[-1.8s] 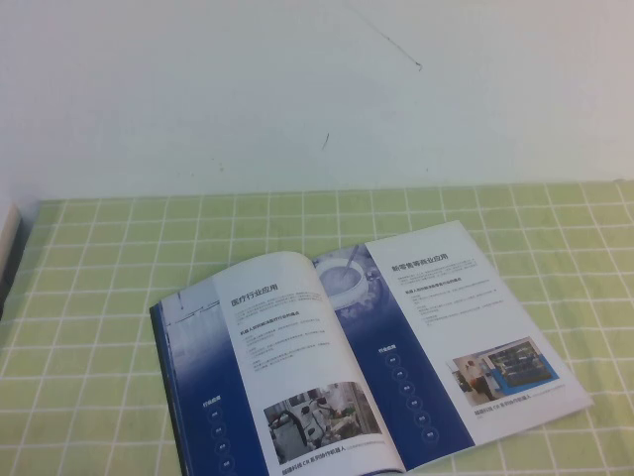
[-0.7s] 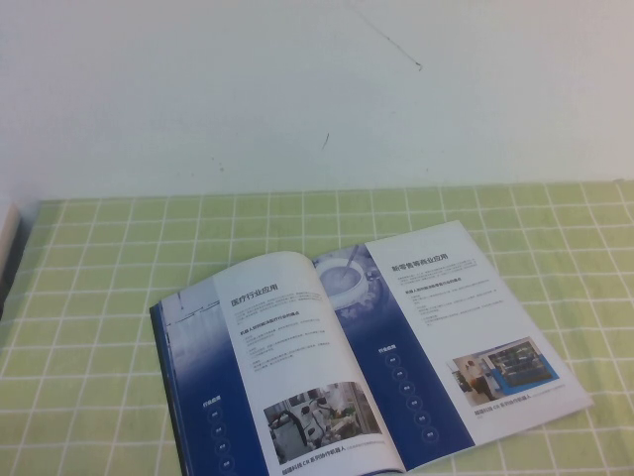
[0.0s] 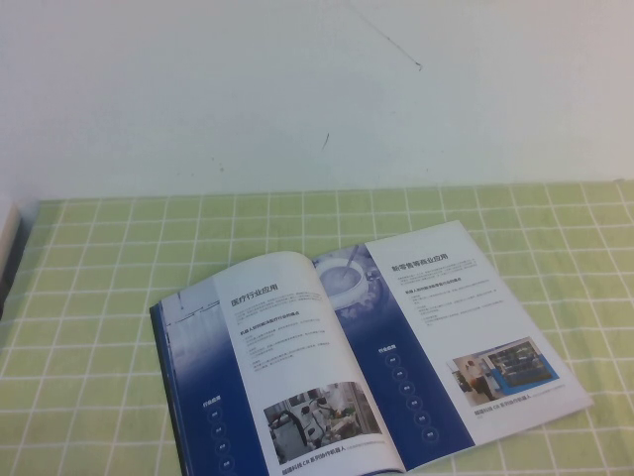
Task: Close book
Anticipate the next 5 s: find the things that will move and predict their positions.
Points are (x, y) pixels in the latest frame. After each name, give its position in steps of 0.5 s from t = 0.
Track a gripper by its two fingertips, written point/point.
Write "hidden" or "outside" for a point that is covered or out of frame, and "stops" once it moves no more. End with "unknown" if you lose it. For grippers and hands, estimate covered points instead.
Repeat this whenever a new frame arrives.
left gripper: outside outside outside outside outside outside outside outside outside (52, 363)/(52, 383) (111, 386)/(109, 404)

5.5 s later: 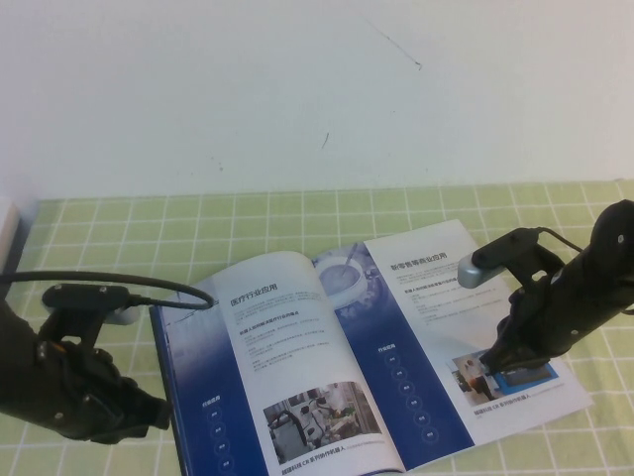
dark blue book: (356, 359) (356, 359) (356, 359) (360, 358) (366, 348) (366, 350) (366, 354) (366, 353) (366, 353) (371, 352) (410, 333)
left gripper: (169, 409)/(166, 424) (188, 424)/(183, 439) (203, 433)/(198, 447) (217, 407)/(212, 422) (257, 359)/(251, 374) (242, 347)/(236, 362) (219, 359)/(213, 373) (230, 356)/(224, 370) (227, 360)/(222, 375) (228, 357)/(223, 372) (287, 326)/(284, 343)

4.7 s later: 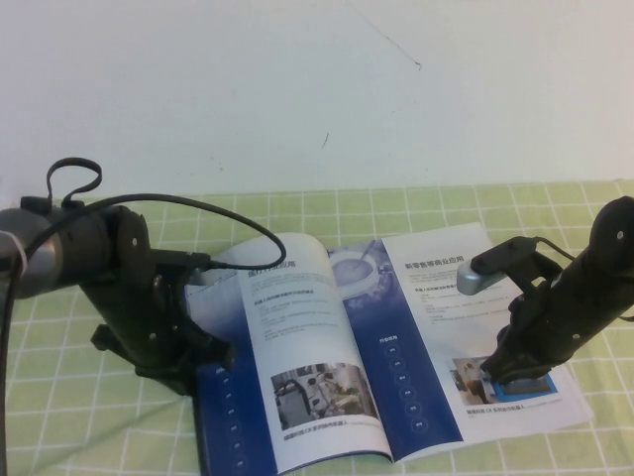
dark blue book: (374, 351) (433, 320) (438, 310) (420, 328) (420, 324) (440, 319) (460, 314) (480, 308) (498, 318) (505, 320) (505, 319)
left gripper: (234, 351)/(230, 366) (323, 309)/(321, 327) (362, 229)/(362, 241) (467, 226)/(464, 243) (320, 323)/(312, 337) (341, 298)/(335, 312) (363, 272)/(358, 288) (384, 246)/(380, 263) (430, 269)/(425, 289) (356, 273)/(348, 292) (224, 312)/(215, 331)
right gripper: (481, 368)/(489, 381) (478, 365)/(484, 384) (603, 205)/(613, 224) outside (590, 346)/(604, 364) (574, 351)/(587, 367) (557, 356)/(569, 371) (541, 361)/(552, 374) outside outside outside

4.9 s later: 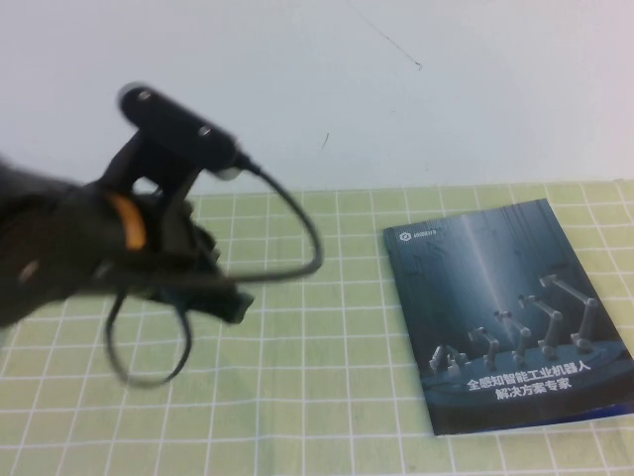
left gripper: (252, 298)/(239, 319) (112, 366)/(119, 377) (71, 371)/(80, 382) (57, 379)/(65, 389) (0, 411)/(4, 419) outside outside outside outside outside outside

